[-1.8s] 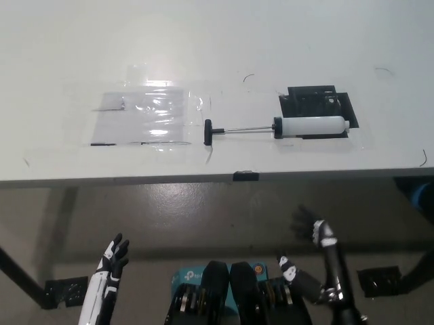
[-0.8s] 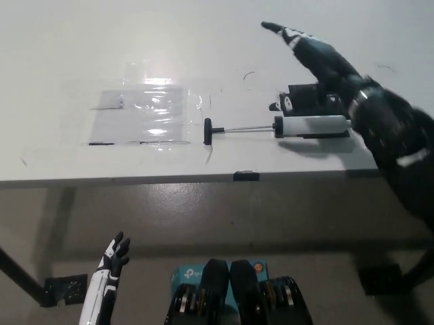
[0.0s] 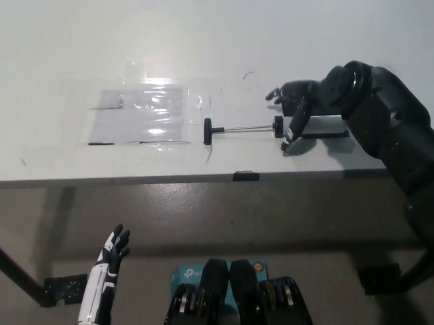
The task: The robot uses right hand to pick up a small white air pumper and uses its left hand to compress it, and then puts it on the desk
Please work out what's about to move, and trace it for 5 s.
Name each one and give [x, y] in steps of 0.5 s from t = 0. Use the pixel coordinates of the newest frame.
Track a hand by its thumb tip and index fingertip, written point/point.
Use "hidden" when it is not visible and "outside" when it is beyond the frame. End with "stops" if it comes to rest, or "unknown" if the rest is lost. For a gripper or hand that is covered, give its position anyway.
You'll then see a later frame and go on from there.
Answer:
white air pump with black T-handle: [283, 127] [283, 127] [283, 127] [282, 115] [284, 106] [278, 96] [257, 116] [249, 126] [236, 170] [235, 179] [235, 176]
left robot hand: [119, 256]/[120, 225] [119, 256]/[120, 225] [119, 255]/[120, 225] [119, 256]/[120, 225] [115, 254]/[119, 223] [106, 252]/[112, 217] [86, 236]/[96, 189] [52, 200]/[65, 149] [42, 167]/[56, 115] [60, 181]/[84, 107] [84, 185]/[111, 110]
right robot hand: [283, 149]/[266, 99] [294, 158]/[272, 109] [298, 158]/[275, 109] [299, 137]/[281, 100] [301, 130]/[285, 96] [298, 123]/[280, 88] [277, 139]/[257, 98] [276, 148]/[247, 108] [276, 190]/[239, 142] [276, 198]/[239, 147] [274, 194]/[239, 147]

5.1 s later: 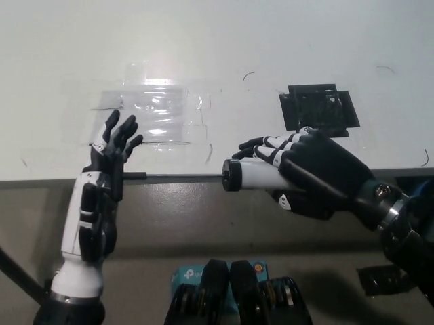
white air pump with black T-handle: [235, 175] [235, 170] [237, 166] [245, 154] [278, 108] [303, 90] [309, 105] [309, 113] stops
left robot hand: [89, 184]/[116, 110] [134, 182]/[151, 108] [172, 183]/[175, 102] [140, 175]/[137, 95] [91, 188]/[89, 112] [76, 224]/[77, 160] [77, 245]/[81, 189] [82, 250]/[87, 193] [92, 257]/[98, 208] [106, 263]/[109, 220] [108, 261]/[112, 221]
right robot hand: [273, 194]/[239, 147] [253, 188]/[216, 143] [244, 184]/[217, 144] [253, 173]/[220, 132] [285, 128]/[253, 83] [306, 107]/[288, 71] [301, 124]/[290, 86] [281, 124]/[270, 68] [257, 162]/[249, 87] [270, 229]/[295, 148] [263, 265]/[296, 190]

